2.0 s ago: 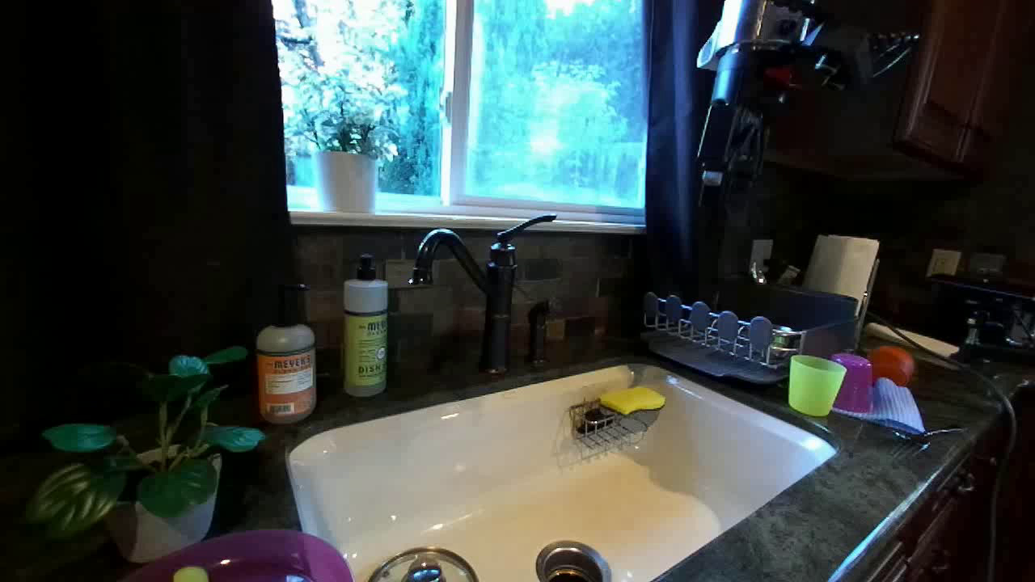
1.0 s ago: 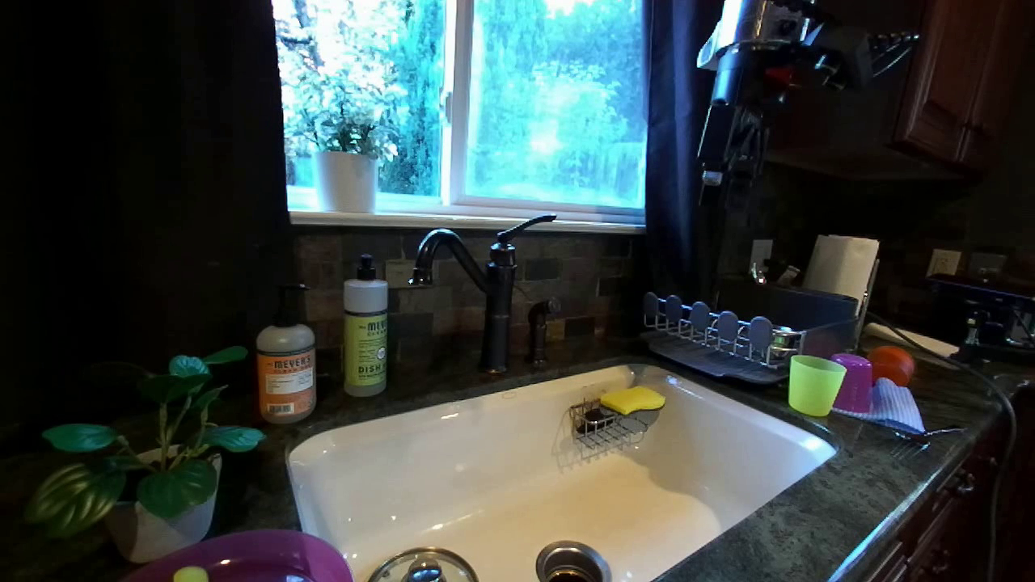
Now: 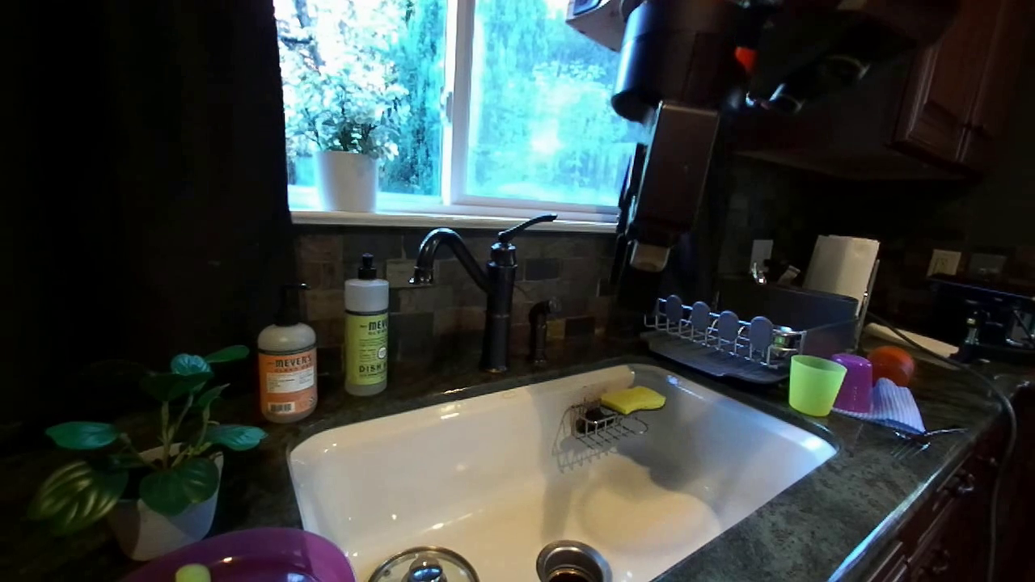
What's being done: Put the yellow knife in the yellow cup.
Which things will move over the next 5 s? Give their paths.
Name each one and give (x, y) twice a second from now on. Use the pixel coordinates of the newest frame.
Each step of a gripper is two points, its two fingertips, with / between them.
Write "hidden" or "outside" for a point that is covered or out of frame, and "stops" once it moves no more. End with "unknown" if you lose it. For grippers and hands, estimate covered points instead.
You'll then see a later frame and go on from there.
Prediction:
yellow plastic knife: (191, 576) (191, 576) (191, 576) (191, 576) (191, 576) (191, 576) (191, 576) (190, 574) (218, 545) (319, 458) (490, 326)
gripper: (622, 285)/(633, 310) (601, 282)/(584, 312) (487, 368)/(414, 397) (339, 473)/(192, 507) (314, 490)/(160, 528) (276, 535)/outside outside outside outside (319, 436)/(308, 440) (508, 309)/(500, 312)

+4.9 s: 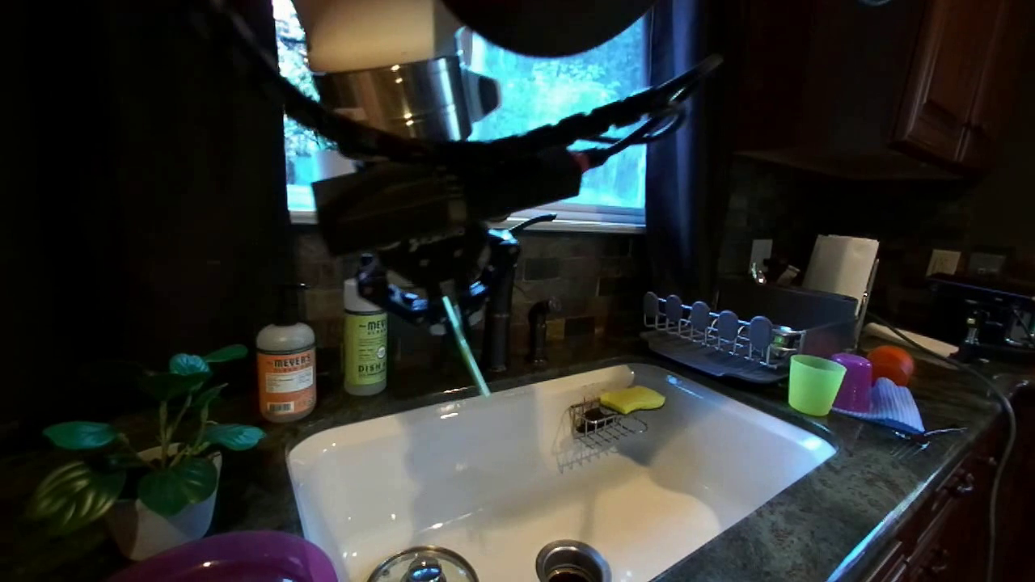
yellow plastic knife: (464, 343) (560, 279) (647, 233) (728, 191) hidden hidden (823, 312) (822, 334) (829, 354) (829, 364) (828, 367)
gripper: (463, 343)/(454, 346) (559, 260)/(551, 263) (599, 225)/(593, 227) (730, 165)/(724, 167) (845, 178)/(837, 180) (856, 190)/(849, 191) (836, 253)/(830, 252) (837, 278)/(831, 278) (850, 293)/(845, 292) (845, 318)/(840, 317) (842, 322)/(837, 321)

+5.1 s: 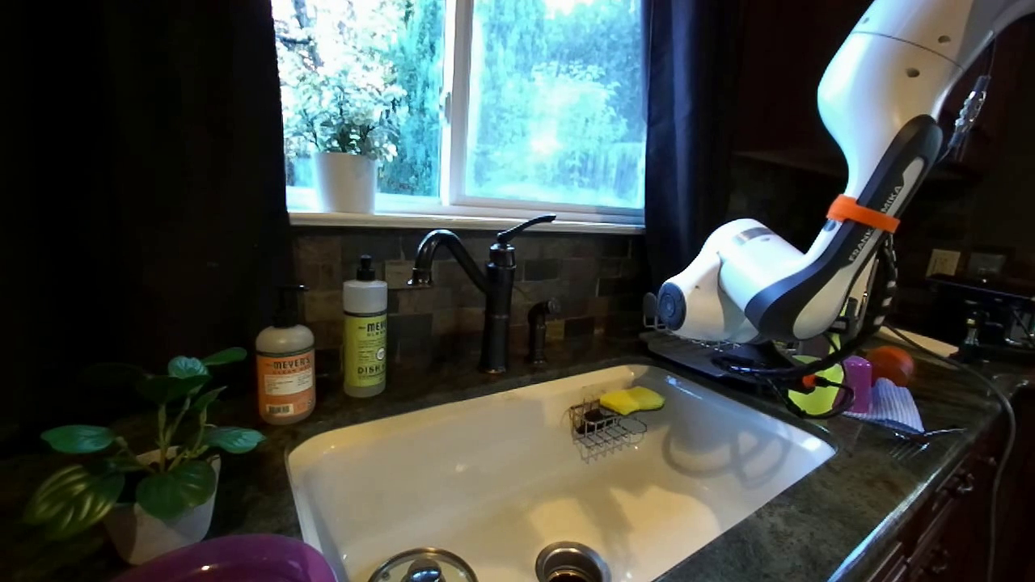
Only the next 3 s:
gripper: (842, 322)/(837, 322) (845, 334)/(840, 333) (841, 342)/(836, 342) (826, 340)/(803, 338) (845, 335)/(794, 332) (855, 272)/(791, 275) (834, 244)/(767, 242)

